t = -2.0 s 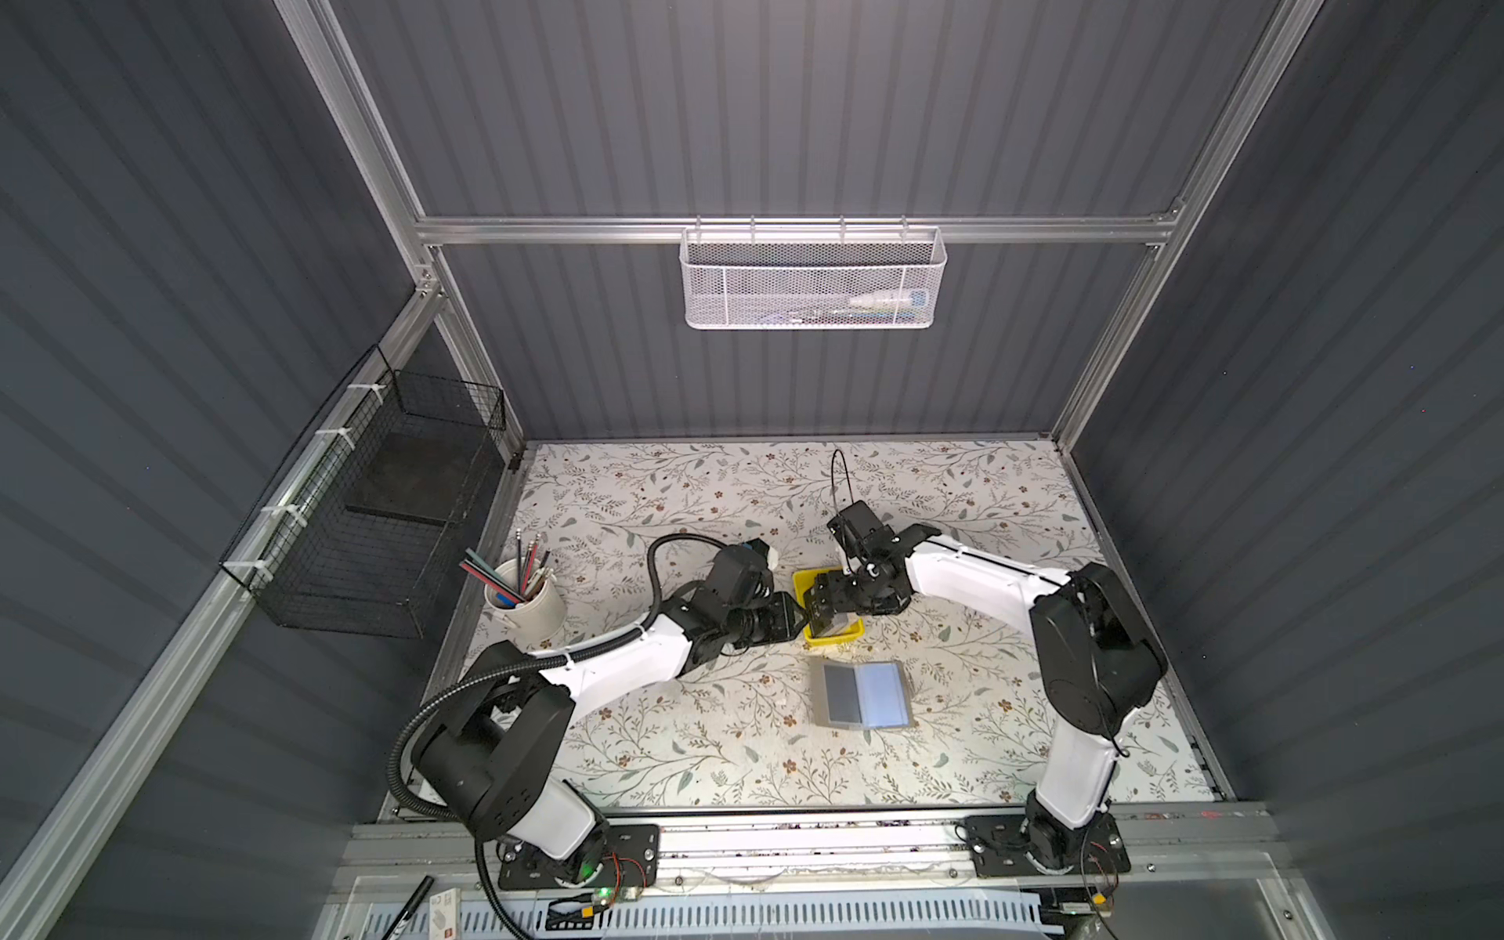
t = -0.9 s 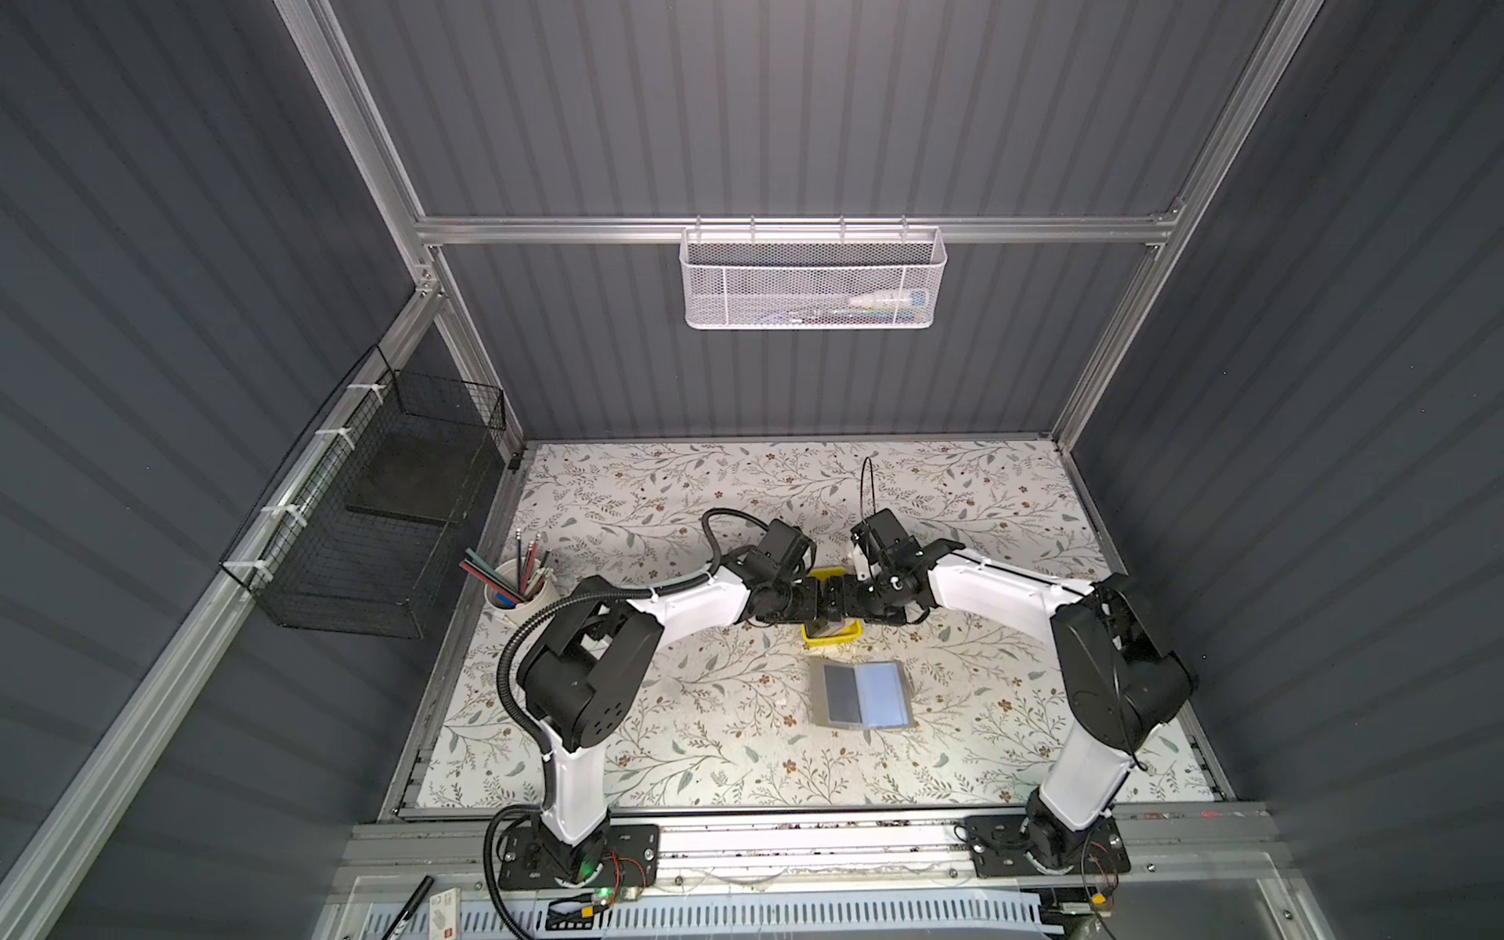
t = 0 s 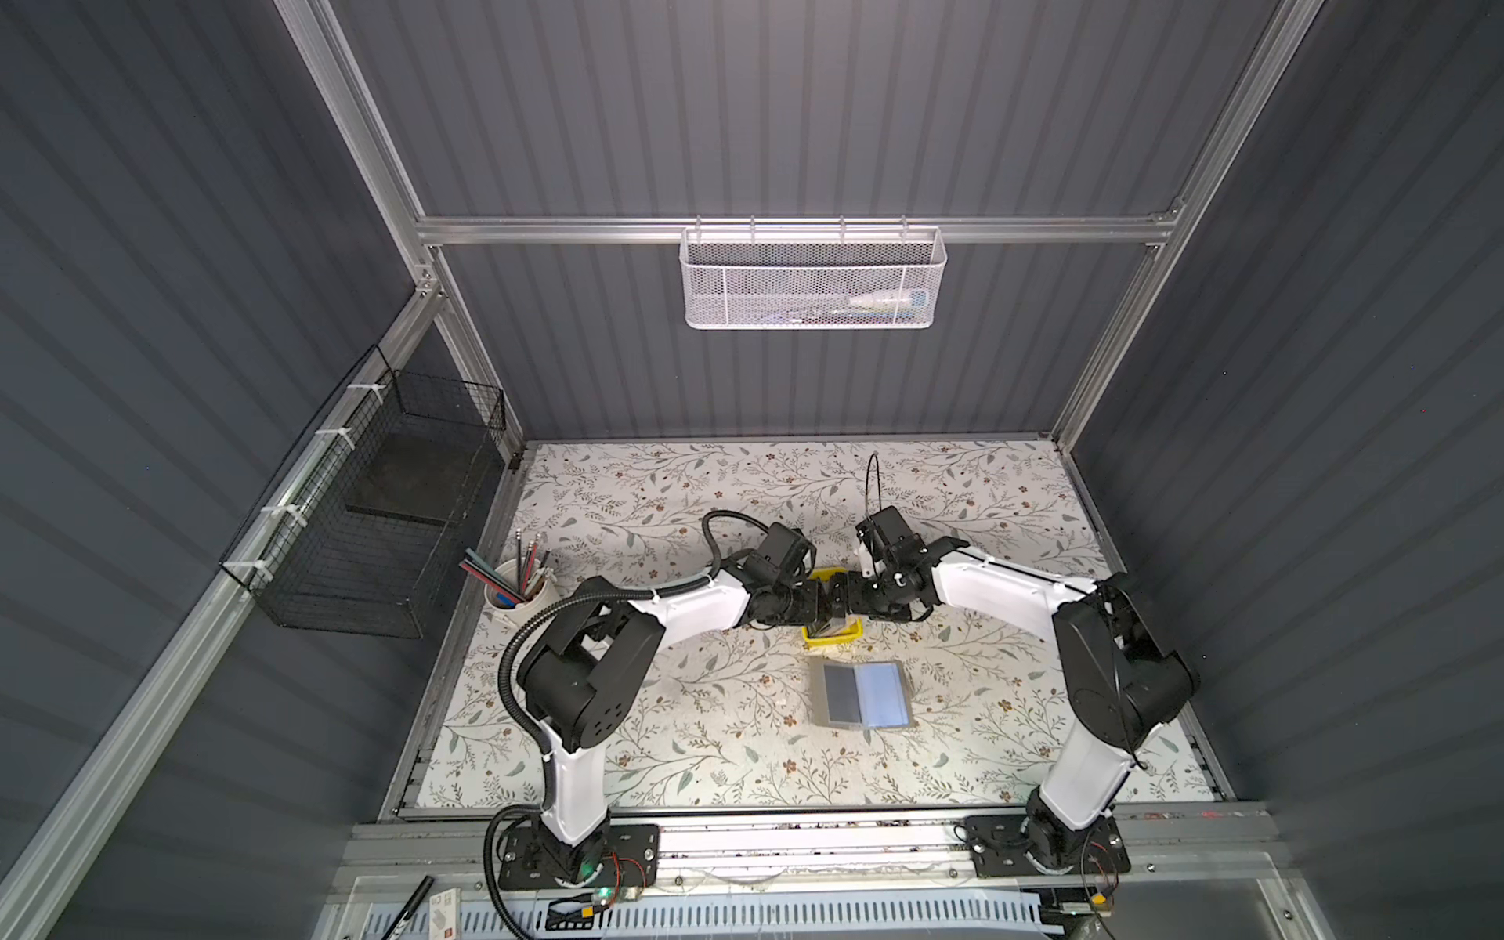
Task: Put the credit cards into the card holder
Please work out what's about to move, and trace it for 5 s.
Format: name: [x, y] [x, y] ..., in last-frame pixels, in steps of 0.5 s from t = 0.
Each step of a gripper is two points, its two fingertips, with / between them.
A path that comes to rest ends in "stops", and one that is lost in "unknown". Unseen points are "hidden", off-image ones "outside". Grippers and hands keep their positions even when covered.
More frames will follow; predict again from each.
black credit card: [820, 604] [820, 604] [820, 604] [820, 604] [823, 603] [830, 599] [862, 618] [879, 630] [874, 635] [869, 640] [864, 657]
robot's left gripper: [812, 609]/[815, 609] [816, 609]/[821, 608] [817, 608]/[822, 608] [817, 608]/[823, 608] [818, 608]/[823, 607] [810, 613]/[817, 612] [816, 645]/[826, 643] [860, 654]/[869, 651] [867, 649]/[872, 647] [867, 651]/[868, 650] [860, 656]/[861, 656]
robot's right gripper: [829, 603]/[871, 606] [839, 593]/[879, 597] [841, 593]/[854, 595] [833, 605]/[840, 606] [834, 605]/[834, 605] [841, 601]/[842, 601] [876, 631]/[877, 631] [897, 651]/[898, 651] [891, 659]/[892, 659] [889, 662]/[891, 663] [891, 671]/[898, 674]

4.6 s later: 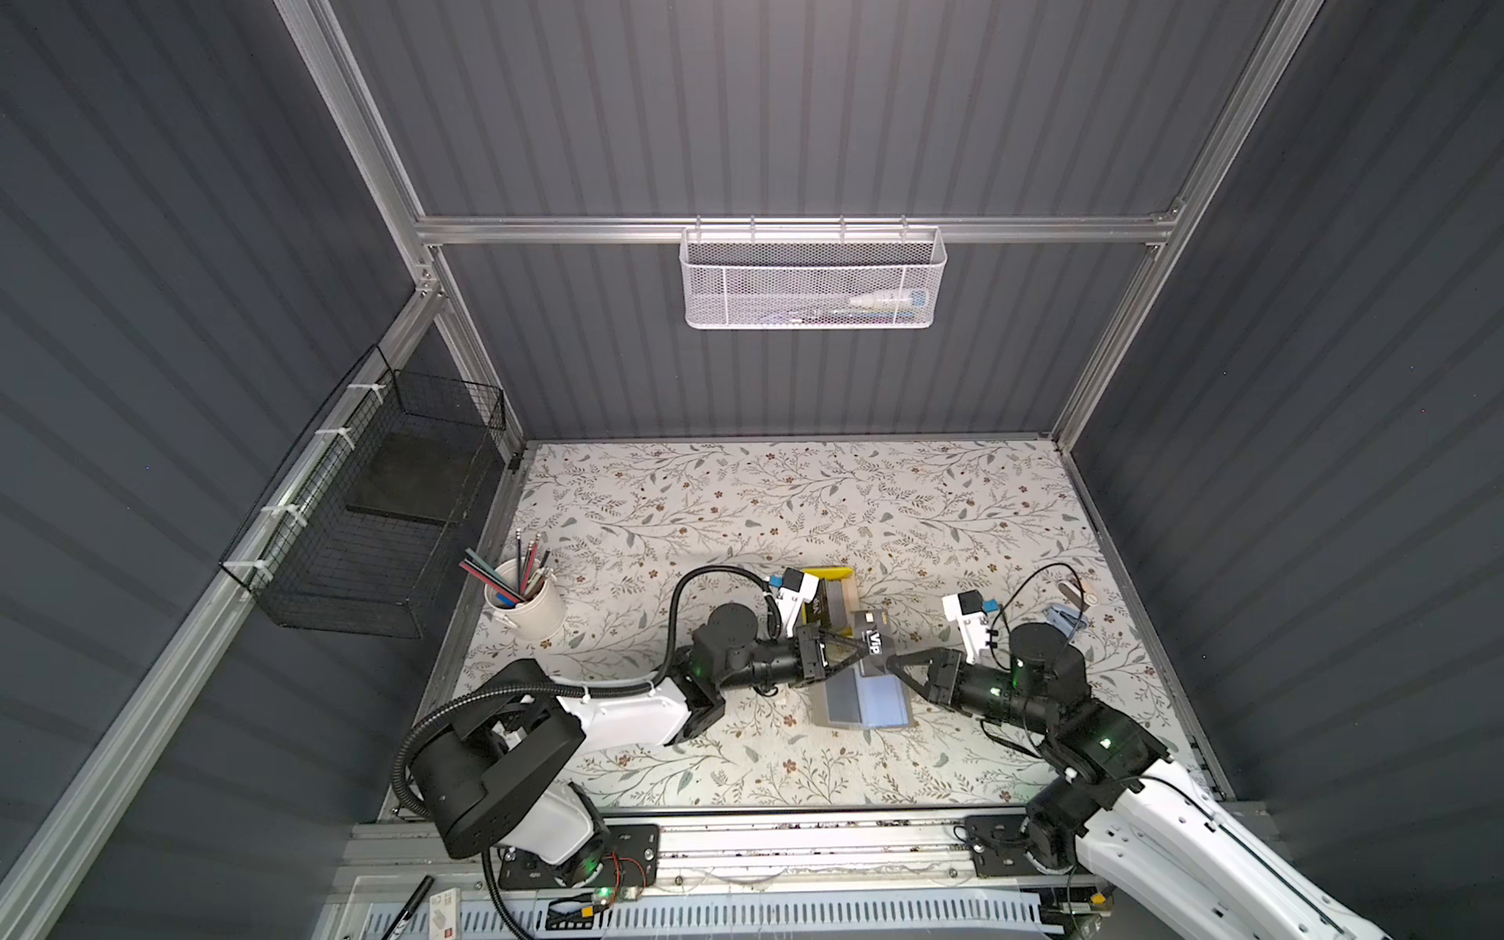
black credit card: [869, 642] [862, 661] [851, 678] [842, 687] stops
robot's left gripper: [867, 651]/[868, 651] [857, 662]/[857, 662] [845, 691]/[846, 691] [841, 696]/[841, 696] [844, 695]/[845, 695] stops
robot's right gripper: [889, 664]/[892, 665] [895, 676]/[903, 679] [908, 701]/[919, 705] stops

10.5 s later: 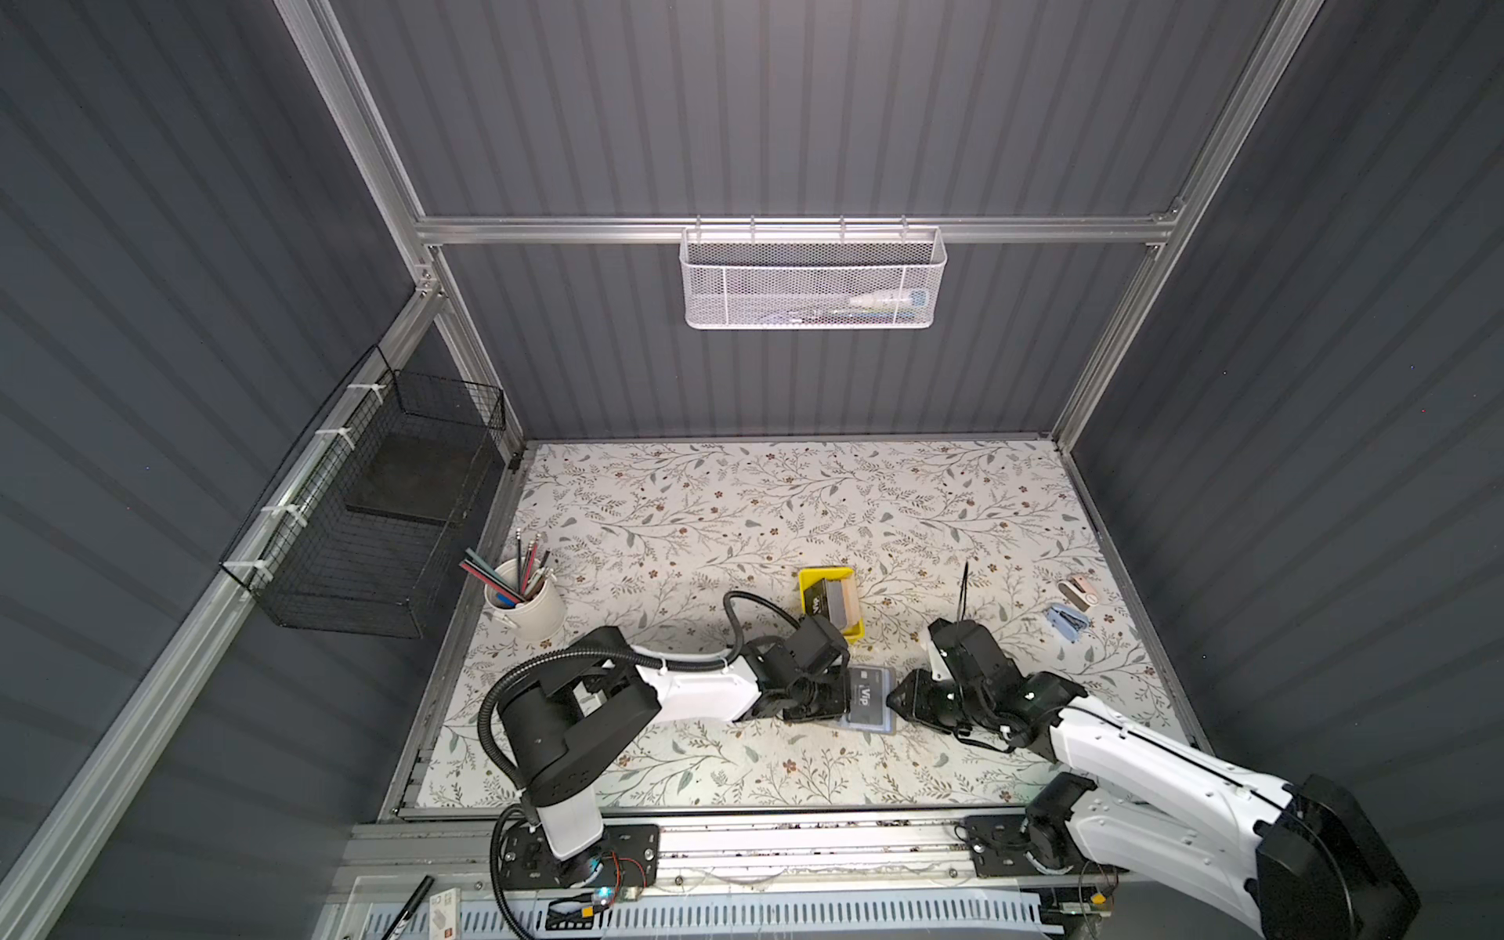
robot's left gripper: [847, 705]/[849, 705] [846, 706]/[846, 706] [846, 706]/[847, 706] [847, 705]/[849, 705] [847, 694]/[852, 693] [803, 656]/[818, 652] [776, 663]/[800, 656] [774, 671]/[800, 666] [775, 688]/[797, 684] [802, 702]/[811, 700] [809, 726]/[821, 724]
robot's right gripper: [887, 697]/[899, 701] [877, 697]/[889, 702] [873, 698]/[884, 702] [868, 698]/[876, 702] [866, 694]/[873, 697] [860, 689]/[868, 691] [836, 679]/[847, 681] [828, 662]/[842, 665] [860, 653]/[878, 656] [878, 655]/[894, 656] [878, 658]/[902, 660]

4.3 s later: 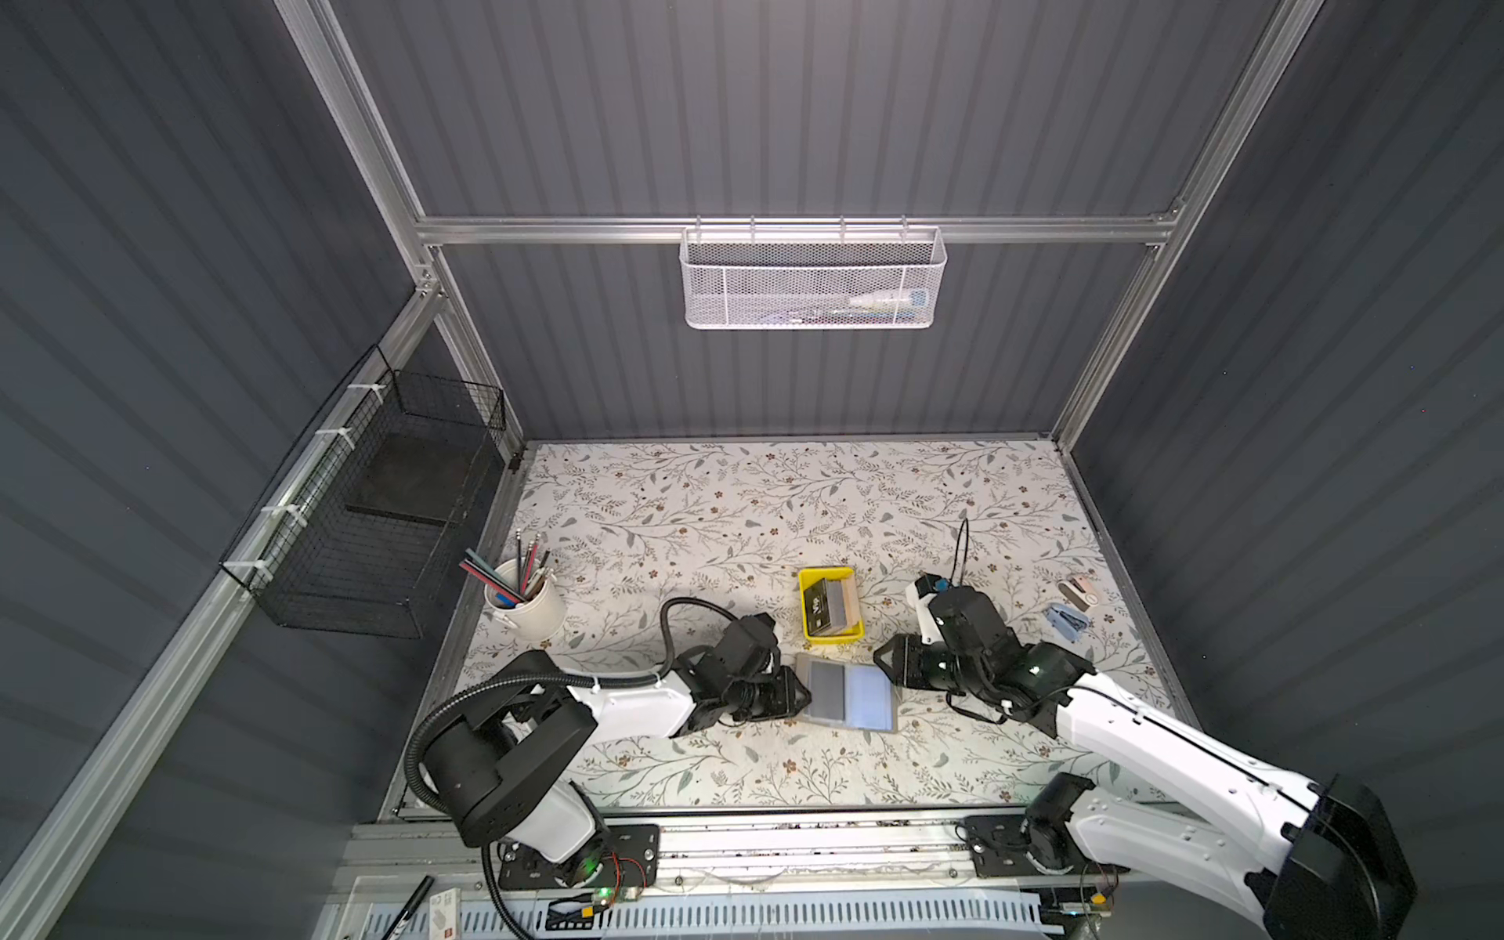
robot's left gripper: [794, 701]/[810, 698] [812, 722]/[820, 721] [807, 721]/[816, 720] [799, 706]/[803, 705] [802, 709]/[814, 705] [812, 708]/[813, 707] [788, 703]/[790, 702] [789, 696]/[796, 695] [785, 675]/[797, 674] [804, 624]/[813, 624] [808, 605]/[813, 605]
robot's right gripper: [874, 654]/[892, 656] [878, 657]/[899, 659] [878, 658]/[901, 660] [878, 662]/[902, 664] [879, 666]/[903, 669] [879, 668]/[903, 671] [874, 669]/[898, 672] [874, 669]/[898, 673] [865, 645]/[894, 650] [845, 613]/[883, 619] [825, 607]/[865, 612]

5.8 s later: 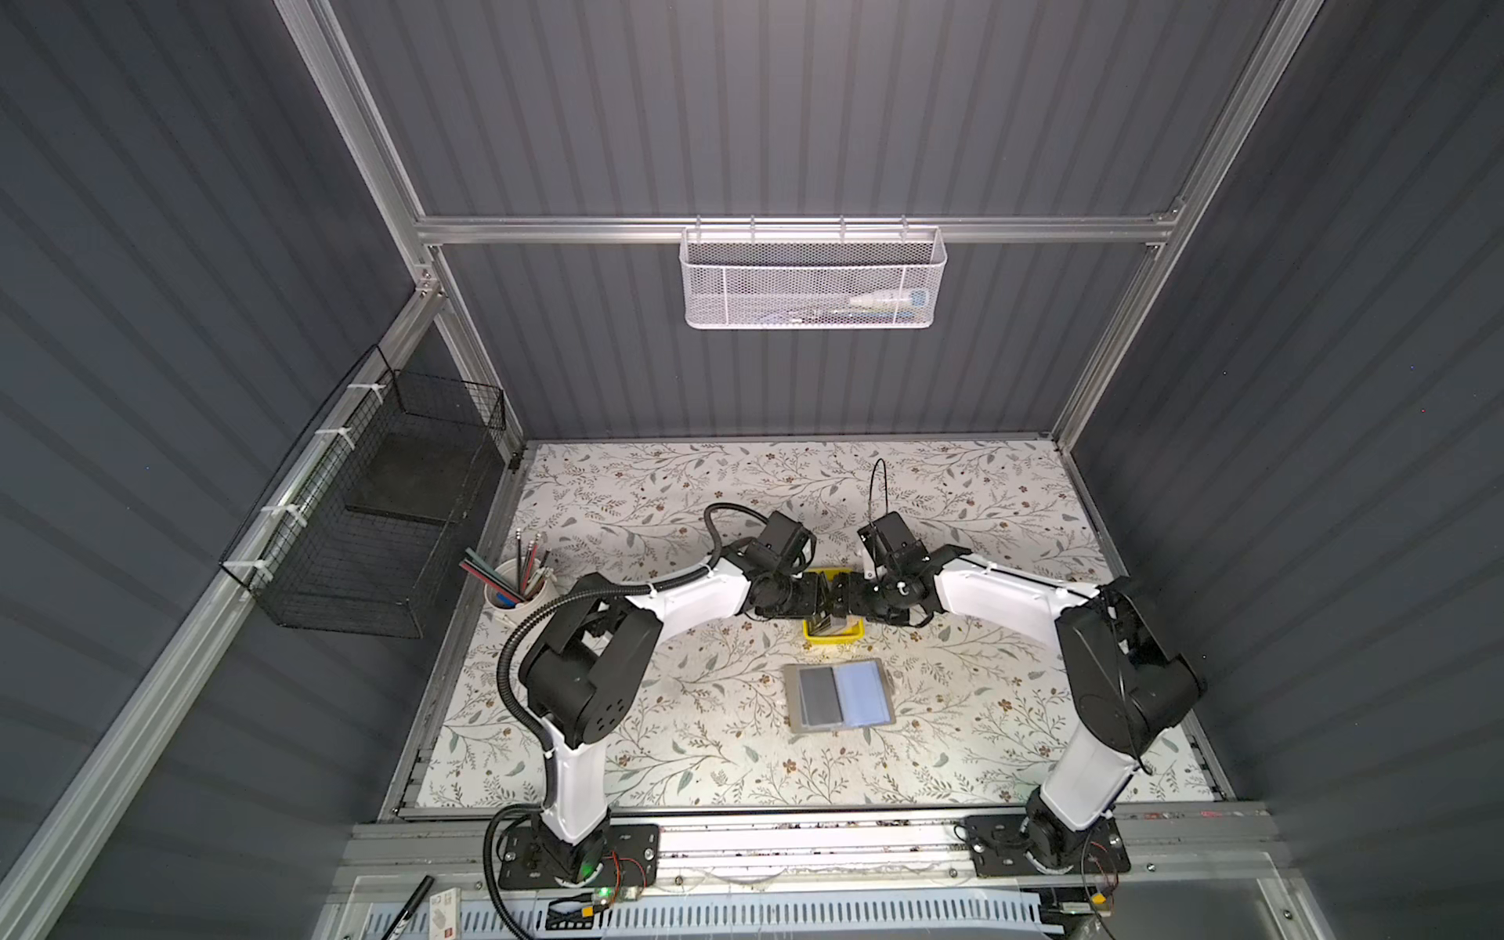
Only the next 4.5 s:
black credit card: [818, 606] [818, 606] [818, 606] [818, 606] [818, 606] [823, 604] [827, 585] [853, 585] [864, 600] [855, 609]
robot's left gripper: [809, 604]/[814, 604] [813, 605]/[821, 605] [815, 605]/[823, 605] [816, 605]/[824, 604] [816, 604]/[824, 604] [816, 604]/[824, 604] [804, 600]/[818, 599] [793, 631]/[810, 626] [809, 625]/[819, 619] [841, 632]/[846, 629]
robot's right gripper: [831, 601]/[870, 607] [840, 595]/[880, 600] [843, 588]/[867, 592] [837, 592]/[849, 594] [834, 592]/[841, 594] [837, 592]/[837, 592] [842, 578]/[842, 578] [873, 591]/[873, 591] [892, 617]/[892, 617] [887, 626]/[887, 626]

